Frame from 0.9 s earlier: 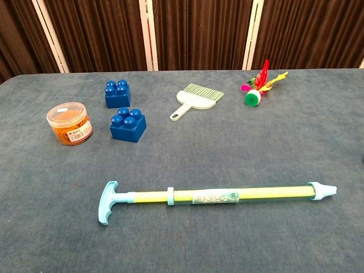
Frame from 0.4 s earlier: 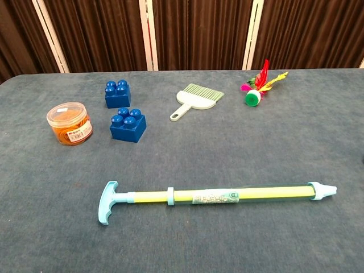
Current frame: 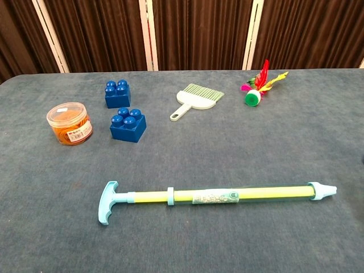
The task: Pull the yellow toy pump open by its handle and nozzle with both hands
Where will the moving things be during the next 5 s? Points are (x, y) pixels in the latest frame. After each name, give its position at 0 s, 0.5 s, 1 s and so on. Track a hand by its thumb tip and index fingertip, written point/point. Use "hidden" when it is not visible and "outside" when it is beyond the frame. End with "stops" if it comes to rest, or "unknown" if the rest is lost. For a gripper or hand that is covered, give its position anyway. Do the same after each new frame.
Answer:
yellow toy pump with blue handle: (217, 195) (217, 195) (217, 195) (217, 195) (217, 195) (226, 191) (222, 199) (216, 198) (220, 198) (224, 186) (221, 176)
left robot hand: outside outside outside outside outside outside (51, 182)/(62, 144) (108, 197)/(115, 159) (126, 210)/(129, 181) (133, 191)/(130, 184) (127, 181)/(125, 176)
right robot hand: outside (336, 214)/(334, 193) (309, 212)/(304, 191) (288, 205)/(283, 184) (278, 202)/(274, 182) (285, 204)/(284, 185) (283, 210)/(281, 190) (276, 210)/(275, 188) (280, 209)/(279, 187) (287, 197)/(286, 176) (297, 186)/(297, 165)

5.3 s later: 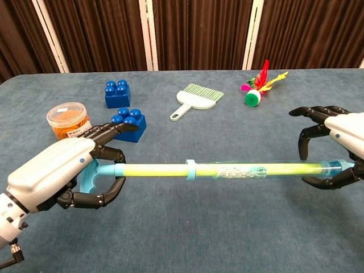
yellow toy pump with blue handle: (220, 170) (216, 159) (214, 154) (215, 149) (217, 145) (226, 130) (230, 135) (230, 144) (225, 150) (225, 161) (228, 172)
left robot hand: (123, 176)/(121, 171) (108, 168)/(105, 163) (96, 167)/(95, 167) (87, 169)/(88, 174) (79, 169)/(81, 174) (73, 161)/(75, 168) (78, 151)/(81, 155) (78, 152)/(82, 154) (72, 153)/(77, 154) (73, 156)/(76, 126) (64, 159)/(65, 94)
right robot hand: (303, 179)/(304, 159) (315, 166)/(316, 147) (327, 156)/(329, 138) (336, 148)/(338, 131) (344, 140)/(346, 124) outside outside (363, 162)/(342, 137) (363, 168)/(334, 142) (363, 181)/(325, 149) (363, 191)/(322, 152)

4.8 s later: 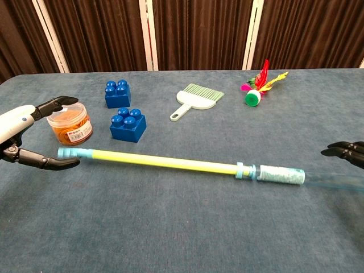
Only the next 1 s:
left robot hand: (78, 162)/(77, 100) (43, 154)/(48, 85) outside

